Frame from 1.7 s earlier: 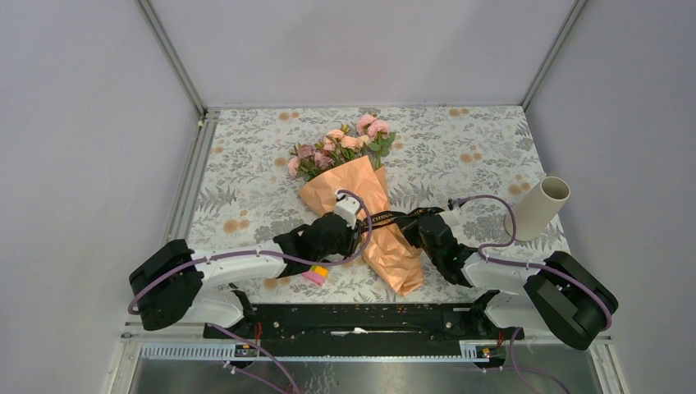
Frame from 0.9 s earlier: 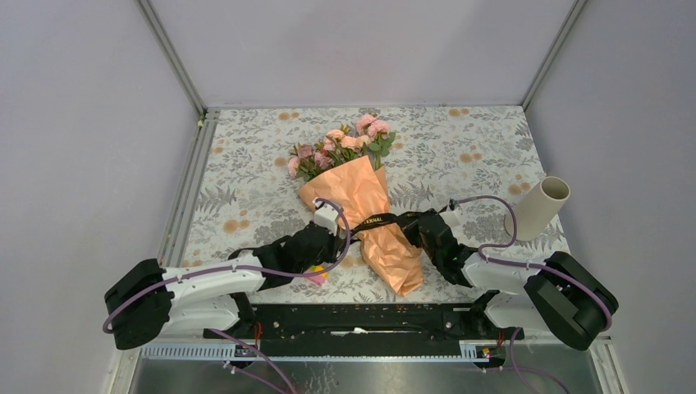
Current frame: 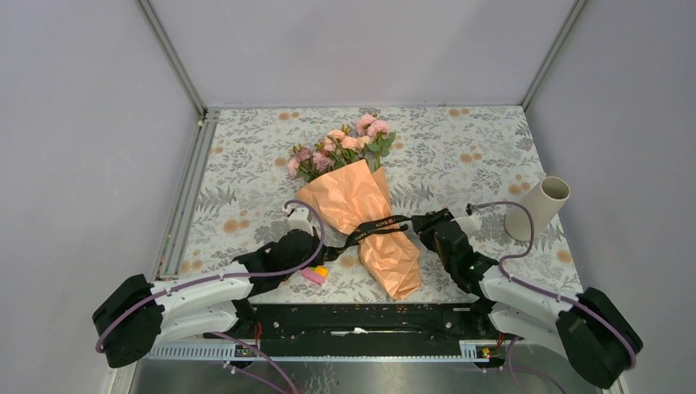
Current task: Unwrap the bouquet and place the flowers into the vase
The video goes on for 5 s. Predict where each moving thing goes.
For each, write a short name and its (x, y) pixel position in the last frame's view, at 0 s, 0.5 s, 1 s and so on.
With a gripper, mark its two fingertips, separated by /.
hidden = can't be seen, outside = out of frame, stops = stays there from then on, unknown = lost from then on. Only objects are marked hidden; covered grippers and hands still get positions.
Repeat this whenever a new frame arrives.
robot's left gripper: (326, 247)/(327, 247) (332, 248)/(333, 248) (332, 248)/(332, 248) (329, 249)/(330, 249) (316, 253)/(317, 253) (305, 256)/(306, 255) (297, 247)/(315, 246) (340, 245)/(354, 253) (345, 251)/(349, 253) (344, 248)/(344, 248) (315, 238)/(316, 238)
robot's right gripper: (414, 216)/(420, 224) (397, 223)/(406, 230) (366, 234)/(374, 238) (367, 226)/(367, 226) (398, 215)/(398, 215) (420, 218)/(420, 218) (427, 222)/(427, 222) (427, 222)/(427, 222) (426, 223)/(426, 223) (429, 223)/(429, 223) (446, 212)/(446, 212)

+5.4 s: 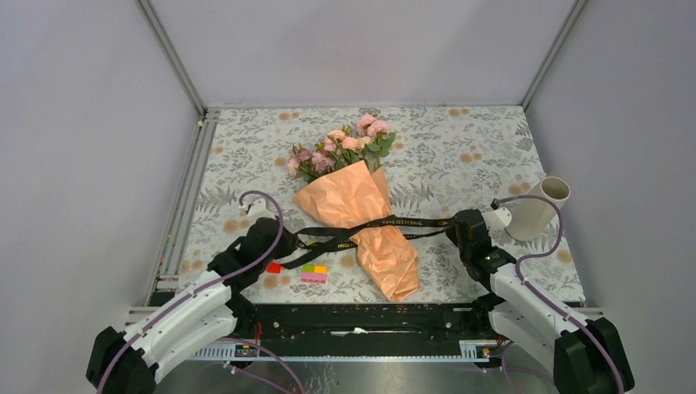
black ribbon: (364, 232) (359, 233) (357, 234) (350, 236) (351, 236) (364, 229) (395, 216) (414, 212) (414, 211) (415, 210) (399, 217)
robot's left gripper: (295, 237)/(295, 237) (279, 240)/(280, 240) (265, 247)/(283, 237) (284, 235)/(305, 230) (291, 236)/(311, 232) (303, 237)/(324, 238) (348, 223)/(368, 235) (360, 230)/(379, 246) (361, 231)/(371, 237) (356, 227)/(358, 228) (291, 192)/(292, 192)
robot's right gripper: (452, 221)/(452, 221) (450, 214)/(463, 228) (408, 205)/(428, 206) (372, 227)/(390, 214) (372, 223)/(383, 213) (386, 206)/(386, 206) (429, 184)/(429, 184) (443, 188)/(443, 188) (445, 189)/(445, 189) (450, 184)/(450, 184) (466, 161)/(466, 161)

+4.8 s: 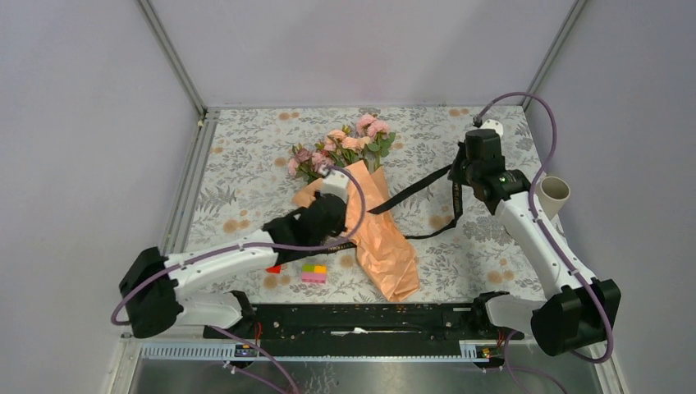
black ribbon: (411, 211) (388, 222) (381, 228) (370, 235) (368, 236) (368, 236) (364, 235) (357, 232) (351, 229) stops
orange wrapping paper: (362, 225) (362, 225) (362, 225) (362, 225) (362, 225) (362, 224) (360, 218) (356, 208) (352, 197) stops
mauve flower stem: (335, 202) (335, 202) (335, 202) (335, 202) (335, 202) (335, 202) (333, 199) (330, 192) (327, 185) stops
bunch of pink and peach flowers: (349, 178) (349, 178) (349, 178) (349, 178) (349, 178) (349, 178) (347, 175) (343, 168) (339, 161) stops
robot's left gripper: (343, 206)/(343, 207) (255, 210)/(256, 210) (230, 235)/(240, 225) (214, 221)/(246, 203) (228, 201)/(264, 193) (234, 202)/(269, 195) stops
robot's right gripper: (455, 169)/(455, 169) (476, 160)/(476, 160) (468, 172)/(477, 176) (444, 160)/(470, 169) (415, 239)/(436, 247) (405, 272)/(425, 278) (406, 268)/(406, 268) (405, 244)/(405, 244) (398, 224)/(413, 226) (401, 219)/(412, 220) (401, 217)/(403, 217)

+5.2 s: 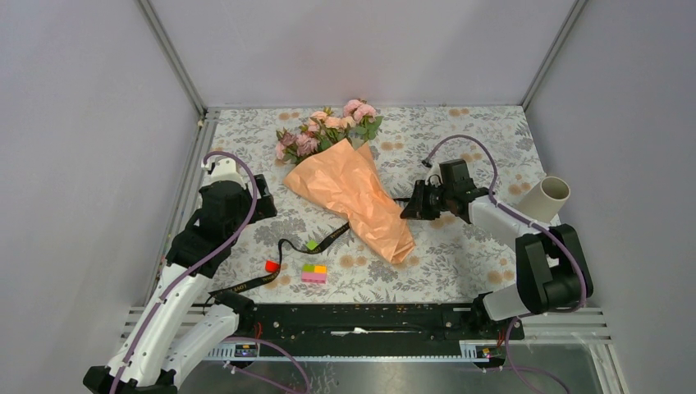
orange wrapping paper: (351, 198) (351, 201) (347, 207) (335, 221) (332, 225) stops
robot's left gripper: (236, 204)/(271, 196) (236, 204)/(271, 196) (237, 204)/(272, 197) (239, 202)/(273, 195) (281, 212)/(309, 205) (285, 232)/(309, 219) (273, 240)/(297, 224) (269, 185)/(300, 179) (234, 190)/(266, 180) stops
robot's right gripper: (401, 216)/(403, 216) (386, 220)/(386, 220) (342, 267)/(342, 267) (332, 279)/(344, 262) (331, 270)/(345, 258) (330, 287)/(339, 280) (329, 286)/(344, 274) (366, 252)/(389, 230) (365, 247)/(380, 228) (361, 249)/(374, 230) (376, 219)/(376, 219)

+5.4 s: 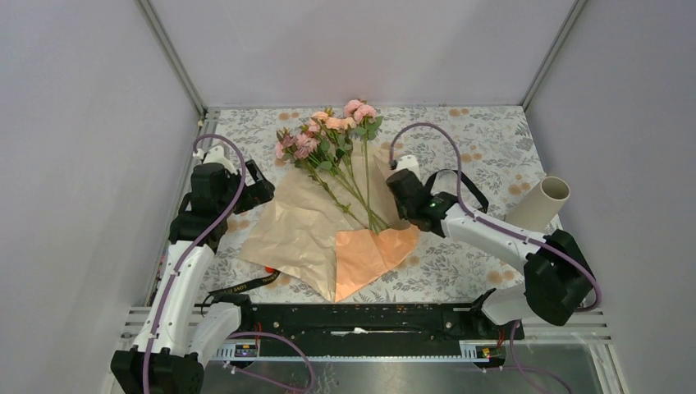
orange wrapping paper: (332, 225) (333, 224) (335, 223) (339, 222) (346, 220) (351, 219) stops
robot's left gripper: (243, 197)/(272, 186) (247, 197)/(276, 187) (307, 217)/(331, 214) (359, 240)/(373, 237) (355, 256)/(366, 253) (355, 256)/(365, 254) (349, 260)/(359, 258) (349, 258)/(361, 256) (338, 254)/(355, 252) (336, 260)/(354, 256) (355, 269)/(372, 270)
robot's right gripper: (407, 203)/(407, 203) (411, 200)/(434, 199) (389, 232)/(401, 228) (387, 242)/(390, 242) (414, 233)/(417, 233) (429, 228)/(433, 230) (434, 201)/(449, 207) (405, 196)/(419, 199) (404, 206)/(417, 208) stops

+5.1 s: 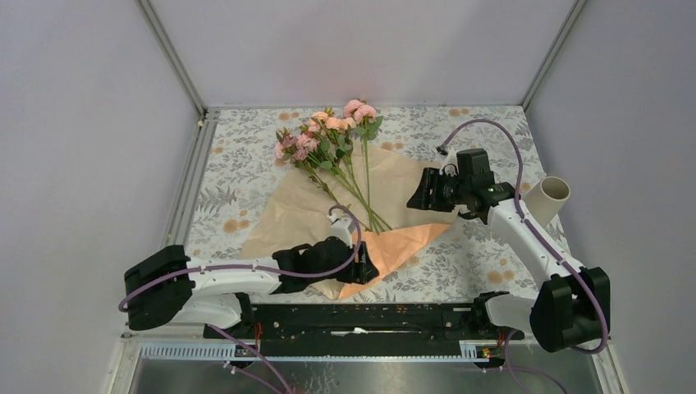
orange wrapping paper: (351, 219) (358, 230) stops
mauve flower stem: (326, 184) (326, 184) (326, 184) (326, 184) (326, 184) (326, 184) (326, 184) (326, 184) (326, 184) (321, 184) (311, 185)
robot's left gripper: (362, 269)/(378, 272) (397, 301)/(411, 317) (389, 292)/(404, 311) (373, 271)/(392, 280) (360, 279)/(379, 284) (358, 266)/(384, 273) (310, 199)/(337, 200) (299, 191)/(317, 183) (316, 189)/(328, 180) (323, 189)/(330, 184) (321, 187)/(322, 187)
robot's right gripper: (408, 204)/(420, 205) (411, 198)/(424, 198) (392, 227)/(404, 225) (389, 260)/(400, 262) (403, 275)/(420, 280) (416, 273)/(437, 277) (409, 233)/(428, 231) (390, 207)/(407, 205) (396, 218)/(411, 215) (396, 222)/(411, 219) (398, 225)/(413, 222)

